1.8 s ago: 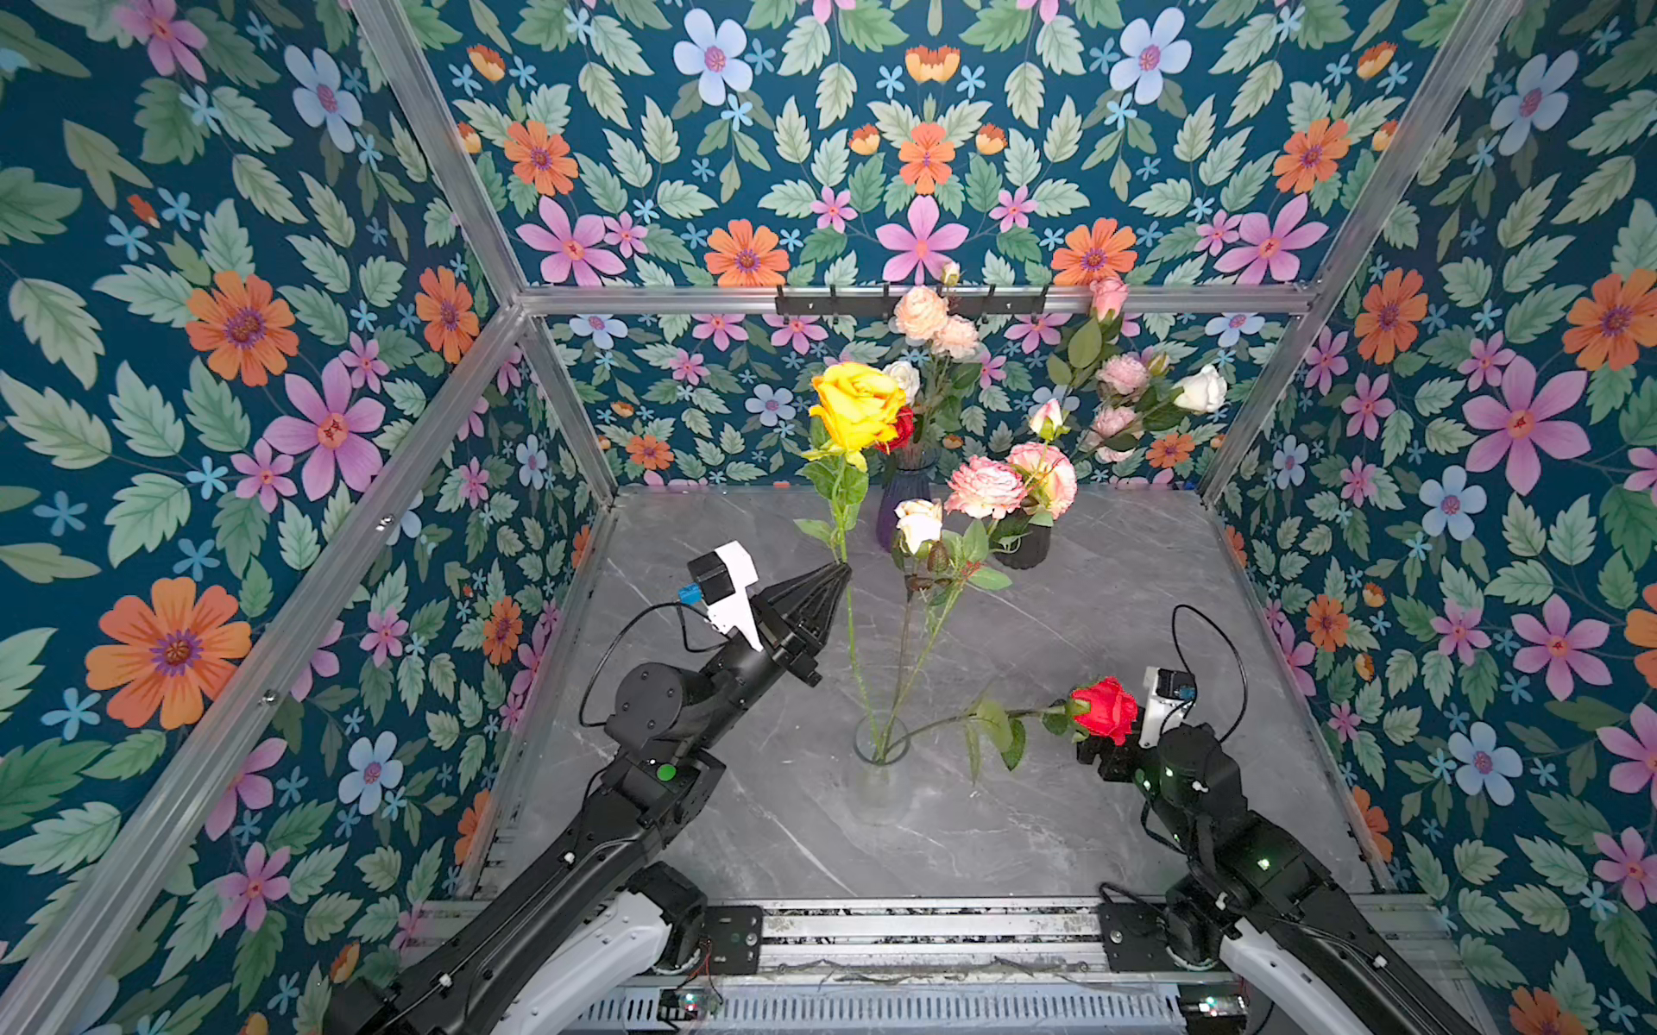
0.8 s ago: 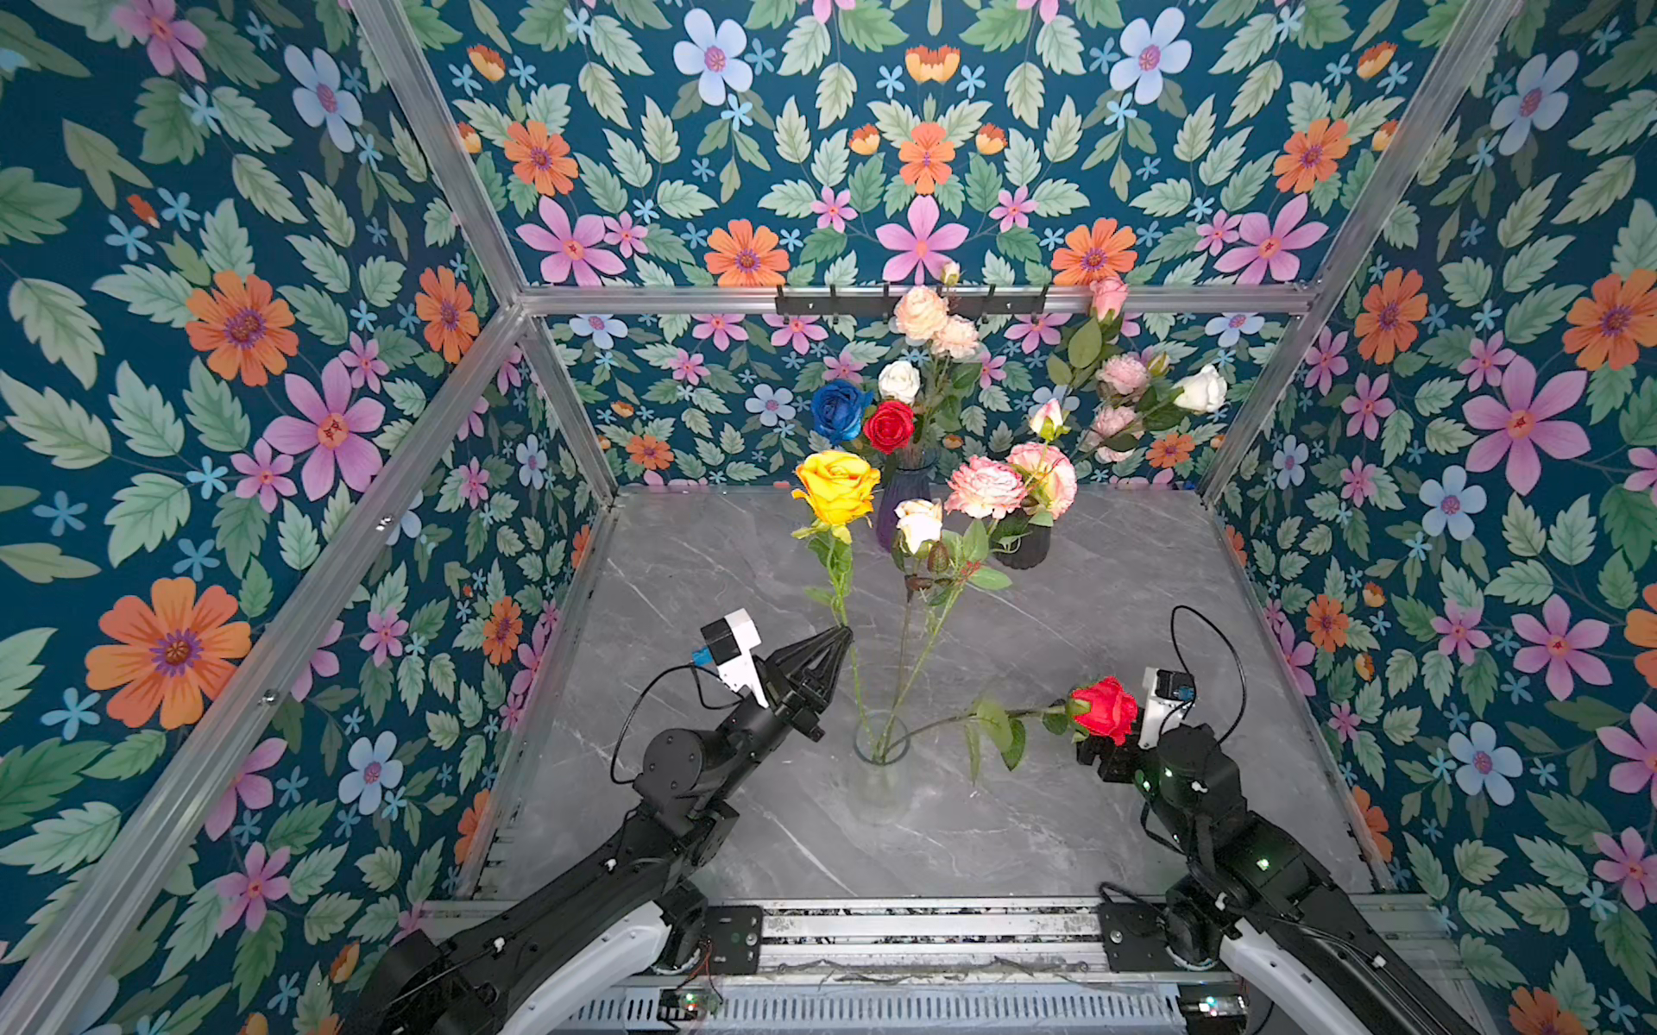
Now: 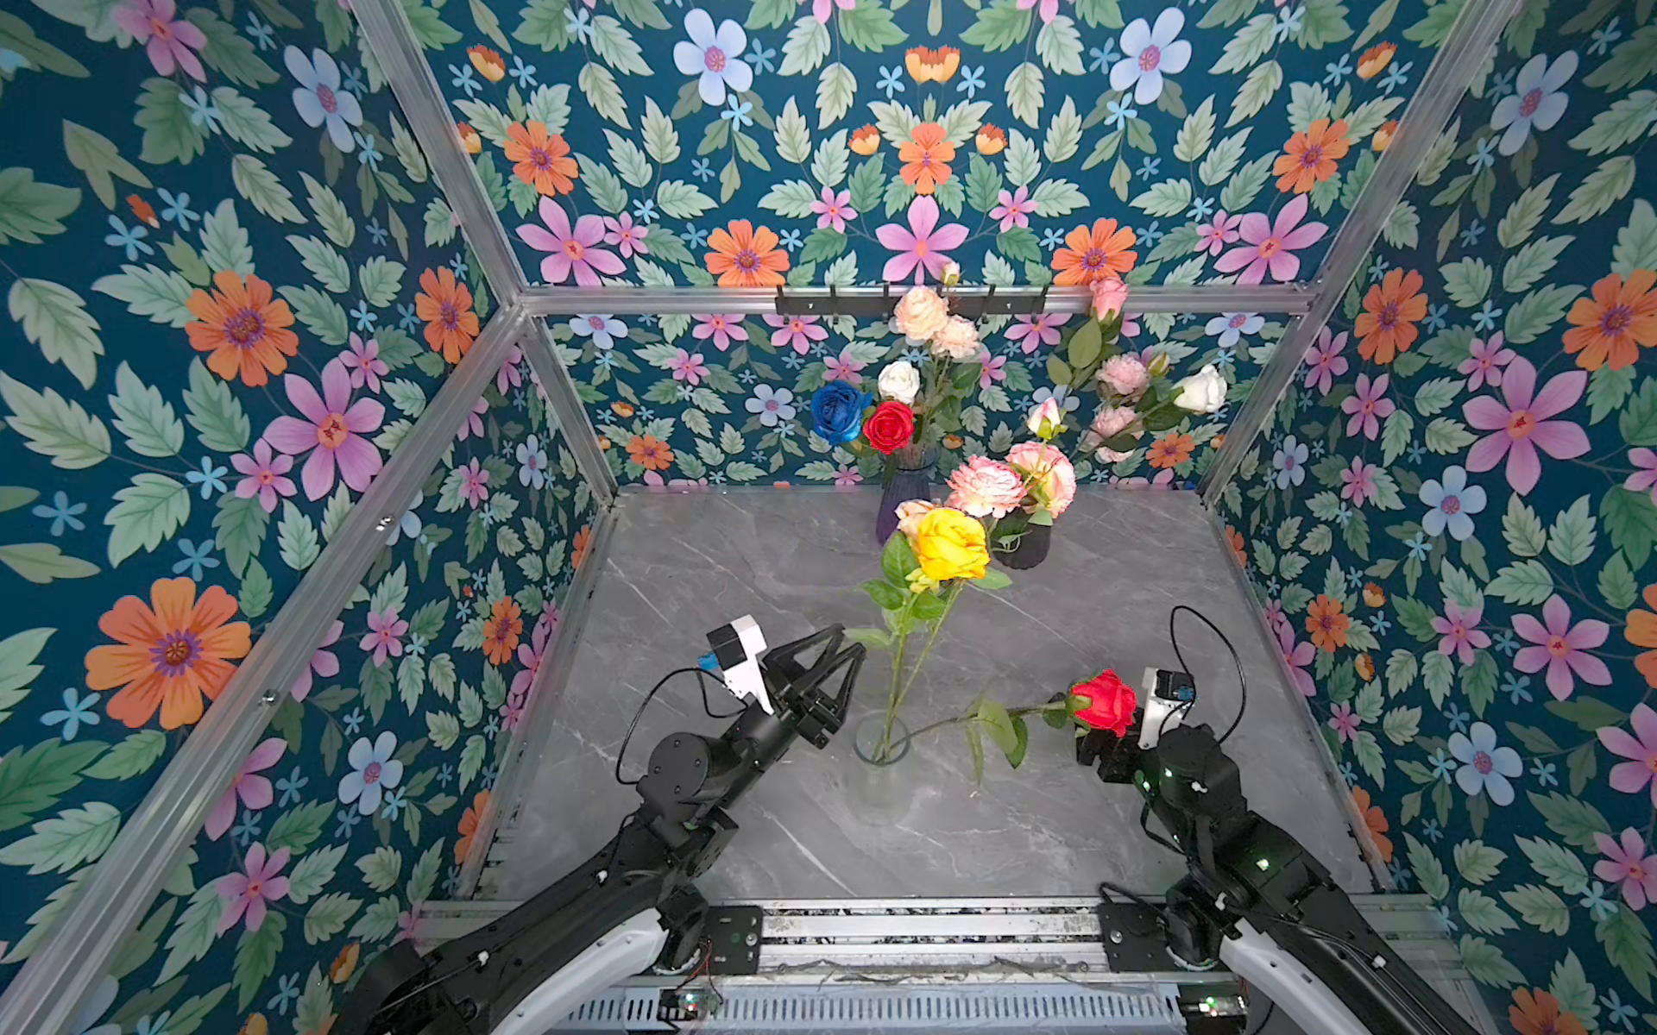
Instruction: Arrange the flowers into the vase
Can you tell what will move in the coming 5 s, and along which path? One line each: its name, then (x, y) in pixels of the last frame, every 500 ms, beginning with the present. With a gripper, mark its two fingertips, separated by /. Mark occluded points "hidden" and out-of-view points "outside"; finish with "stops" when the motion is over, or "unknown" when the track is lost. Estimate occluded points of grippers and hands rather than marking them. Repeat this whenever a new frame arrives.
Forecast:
yellow rose: (919, 616) (919, 616) (919, 616) (919, 616) (919, 616) (919, 616) (918, 612) (910, 594) (902, 576) (963, 572) (1029, 583)
clear glass vase: (880, 768) (880, 768) (880, 768) (880, 768) (880, 768) (880, 768) (881, 766) (885, 752) (889, 738) (913, 725) (930, 718)
red rose with leaves: (1025, 719) (1025, 719) (1025, 719) (1025, 719) (1025, 719) (1025, 719) (1024, 715) (1019, 693) (1014, 671) (1030, 638) (1048, 628)
pink flower spray: (984, 551) (986, 553) (986, 554) (986, 554) (986, 554) (986, 554) (985, 551) (976, 537) (967, 523) (1021, 535) (1073, 570)
cream rose: (909, 611) (909, 611) (909, 611) (909, 611) (909, 611) (909, 611) (908, 607) (905, 592) (902, 576) (963, 573) (1025, 585)
robot's left gripper: (841, 626)/(859, 644) (818, 663)/(853, 689) (801, 706)/(844, 736) (766, 707)/(825, 722) (773, 703)/(830, 728) (795, 695)/(845, 741) (840, 714)/(883, 767) (856, 725)/(899, 778) (870, 726)/(905, 764) (896, 709)/(929, 747) (918, 696)/(949, 736)

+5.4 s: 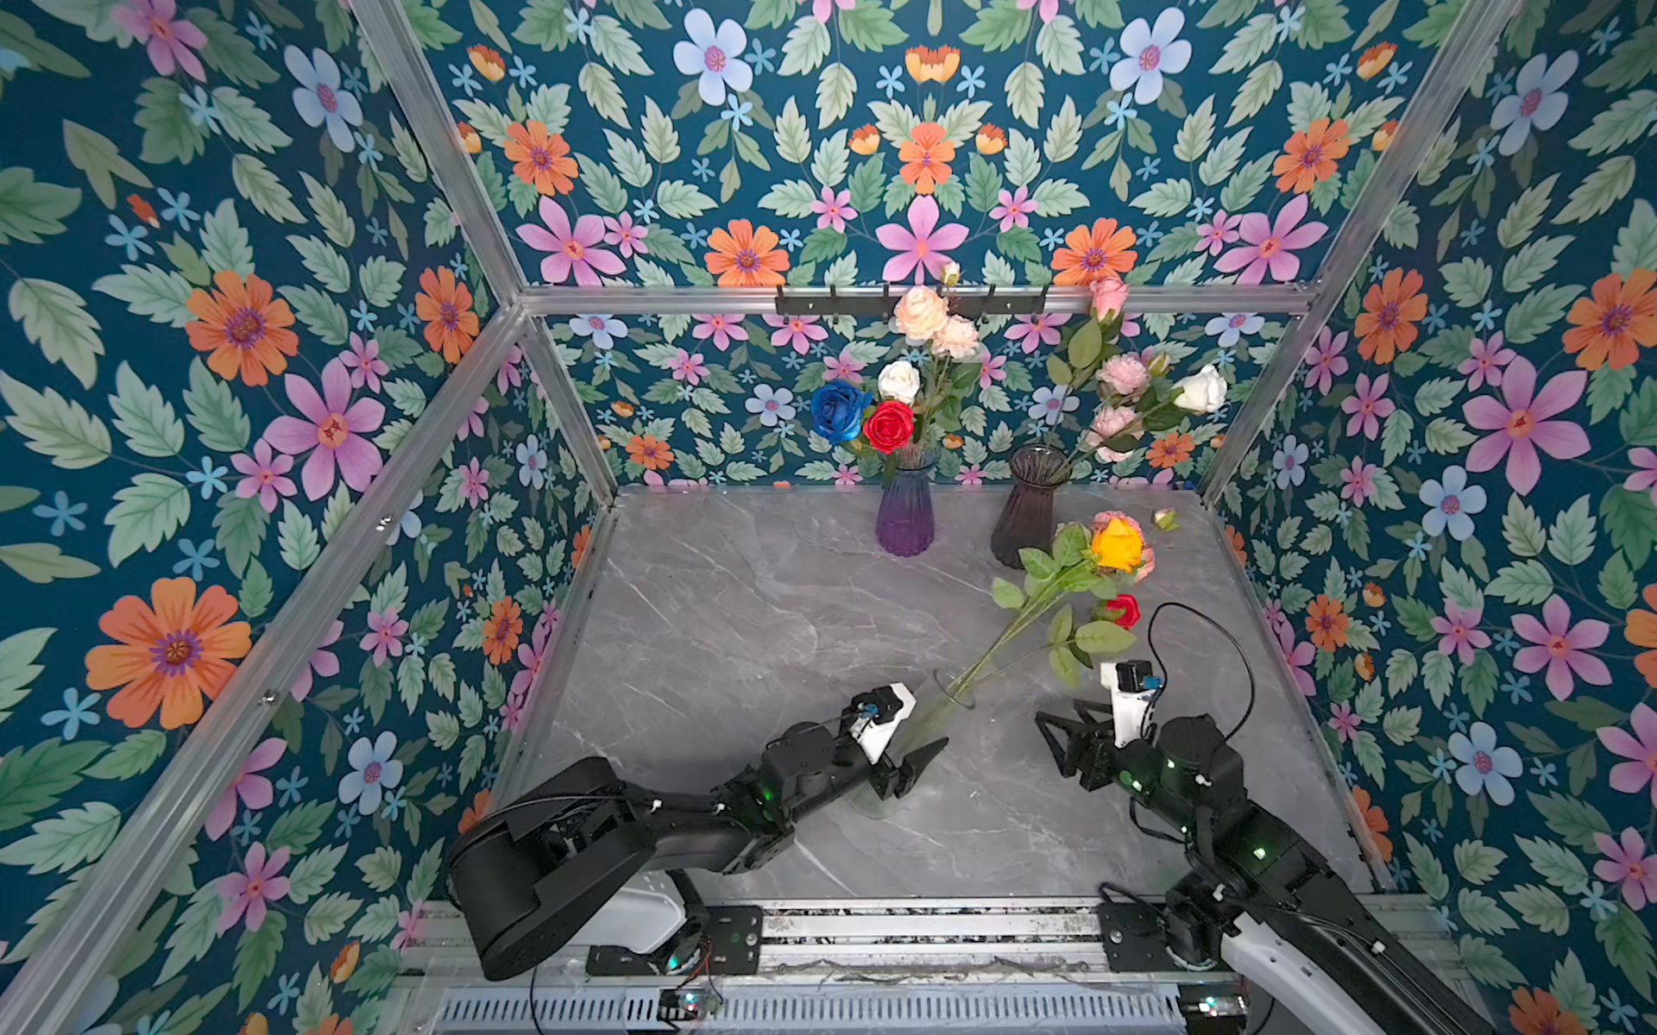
yellow rose: (1043, 598) (1051, 611) (1056, 605) (1061, 610) (1046, 590) (1059, 611) (1064, 605) (1085, 649) (1108, 709) (1149, 634) (1080, 567)
clear glass vase: (927, 717) (922, 722) (919, 717) (925, 718) (935, 714) (935, 717) (935, 714) (937, 719) (948, 717) (986, 660) (964, 644)
red rose with leaves: (1051, 649) (1056, 662) (1056, 652) (1059, 651) (1059, 637) (1064, 655) (1067, 652) (1074, 693) (1103, 745) (1142, 675) (1107, 615)
pink flower spray: (1074, 603) (1082, 621) (1087, 611) (1104, 607) (1134, 567) (1157, 590) (1155, 585) (1111, 678) (1165, 774) (1245, 691) (1193, 595)
cream rose: (1038, 598) (1043, 611) (1051, 603) (1049, 598) (1025, 574) (1023, 582) (1033, 582) (1056, 626) (1106, 683) (1131, 608) (1065, 544)
robot's left gripper: (913, 695)/(944, 735) (909, 696)/(940, 737) (905, 695)/(936, 737) (923, 693)/(952, 736) (930, 692)/(958, 735) (929, 694)/(957, 736) (925, 694)/(953, 736) (926, 695)/(953, 737) (930, 690)/(953, 728) (884, 695)/(903, 724) (847, 717)/(861, 737)
robot's right gripper: (1036, 718)/(1073, 707) (959, 753)/(988, 714) (942, 699)/(956, 689) (913, 723)/(924, 714) (926, 725)/(942, 710) (931, 717)/(933, 714) (931, 718)/(946, 703) (936, 733)/(949, 722) (934, 724)/(938, 721) (954, 667)/(958, 664) (949, 653)/(952, 648)

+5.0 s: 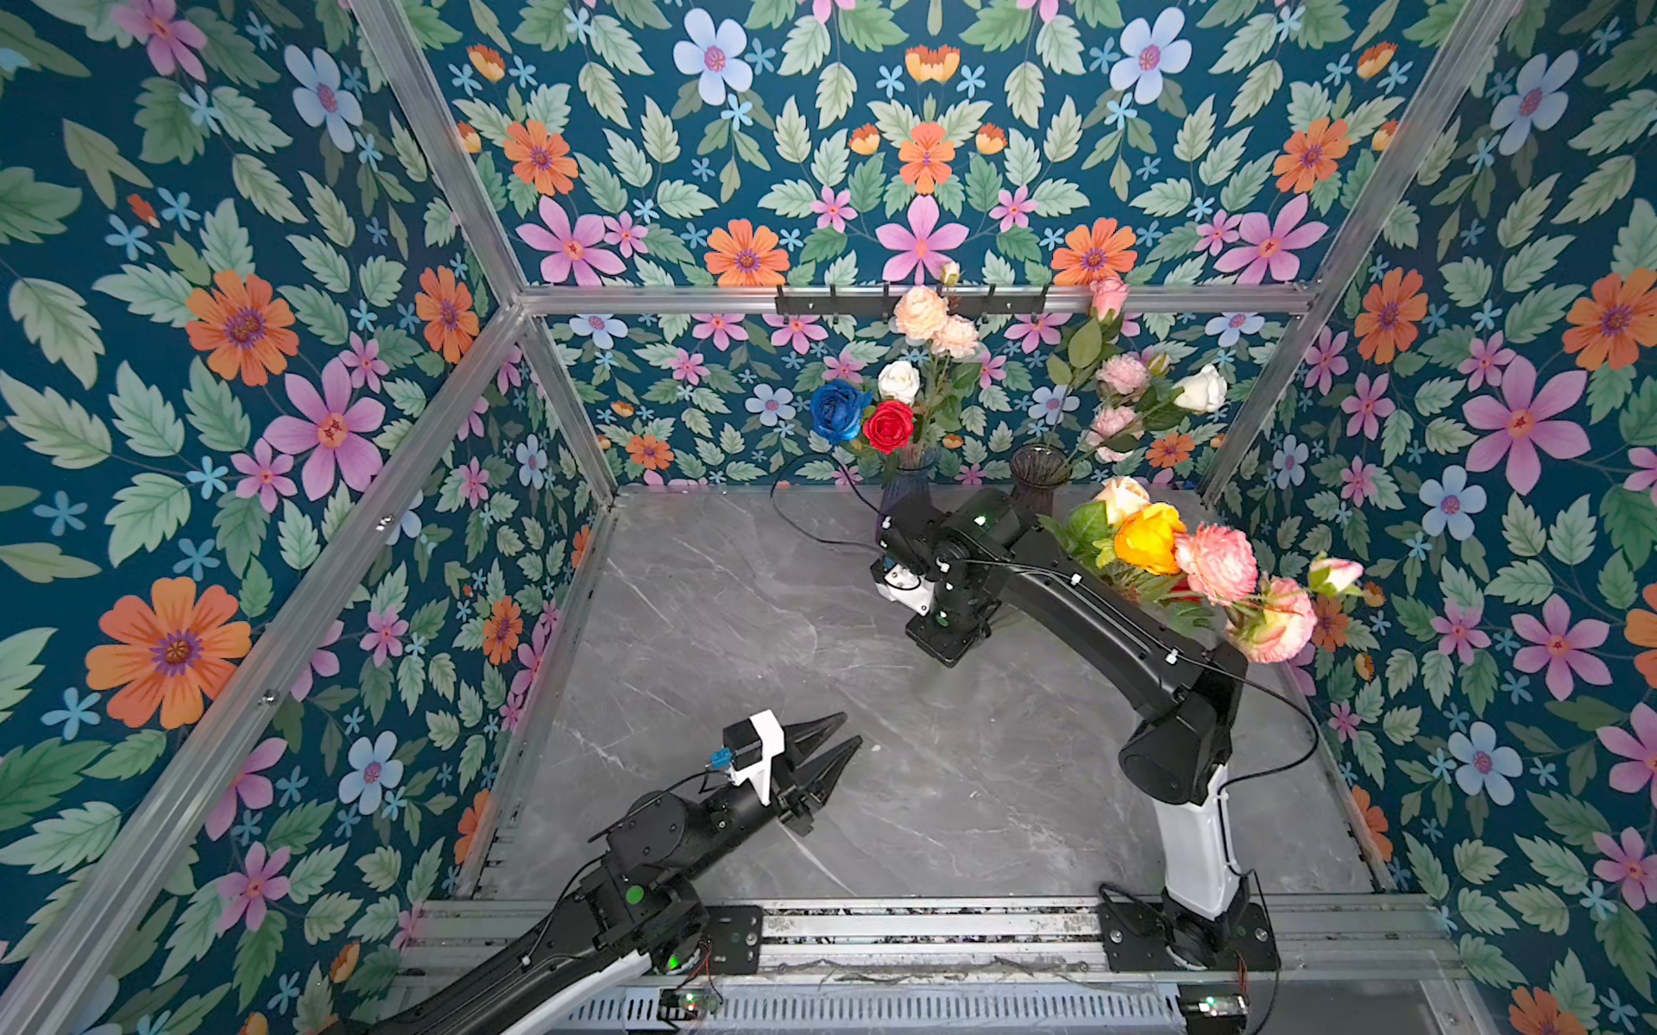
yellow rose: (1082, 569) (1068, 547) (1077, 539) (1080, 526) (1080, 494) stops
clear glass vase: (963, 644) (968, 630) (973, 612) stops
red rose with leaves: (1108, 618) (1102, 592) (1105, 585) (1103, 575) (1103, 526) stops
pink flower spray: (1196, 600) (1175, 565) (1175, 567) (1175, 555) (1175, 488) stops
cream rose: (1067, 546) (1057, 525) (1069, 516) (1072, 510) (1065, 486) stops
blue rose: (852, 435) (855, 432) (862, 427) (862, 427) (865, 427) (853, 413) (826, 412) stops
robot's left gripper: (847, 716)/(861, 736) (856, 717)/(869, 736) (865, 712)/(879, 732) (862, 711)/(876, 731) (862, 711)/(876, 731) (862, 711)/(876, 731) (852, 711)/(865, 732) (838, 700)/(862, 730) (821, 688)/(855, 712) (722, 669)/(786, 663) (664, 661)/(734, 643)
robot's right gripper: (947, 650)/(951, 646) (973, 622)/(975, 617) (976, 605)/(978, 601) (970, 611)/(979, 594) (970, 607)/(987, 575) (946, 598)/(969, 550) (930, 625)/(949, 576) (981, 687)/(1015, 618) (1056, 714)/(1099, 723) (1153, 668)/(1205, 711) (1143, 645)/(1208, 666)

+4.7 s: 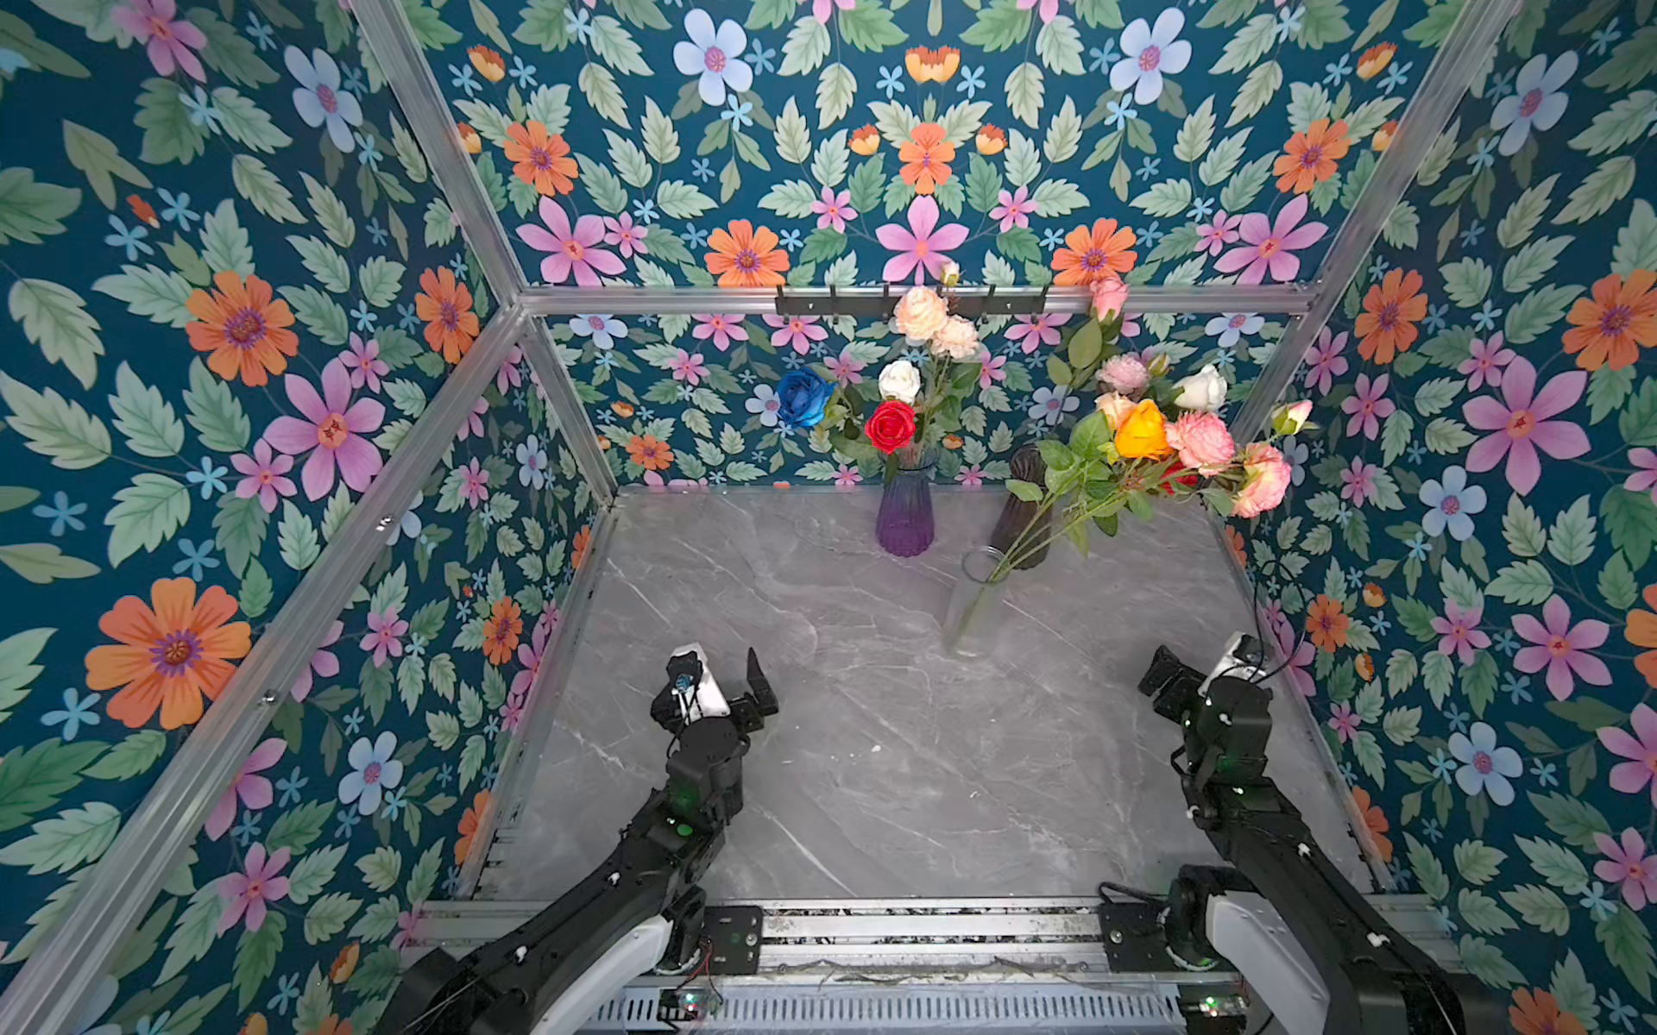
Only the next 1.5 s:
robot's left gripper: (681, 669)/(748, 650) (654, 668)/(724, 651) (621, 669)/(690, 644) (633, 628)/(697, 612)
robot's right gripper: (1162, 651)/(1224, 682) (1106, 658)/(1170, 666) (1109, 628)/(1174, 636) (1117, 624)/(1181, 634)

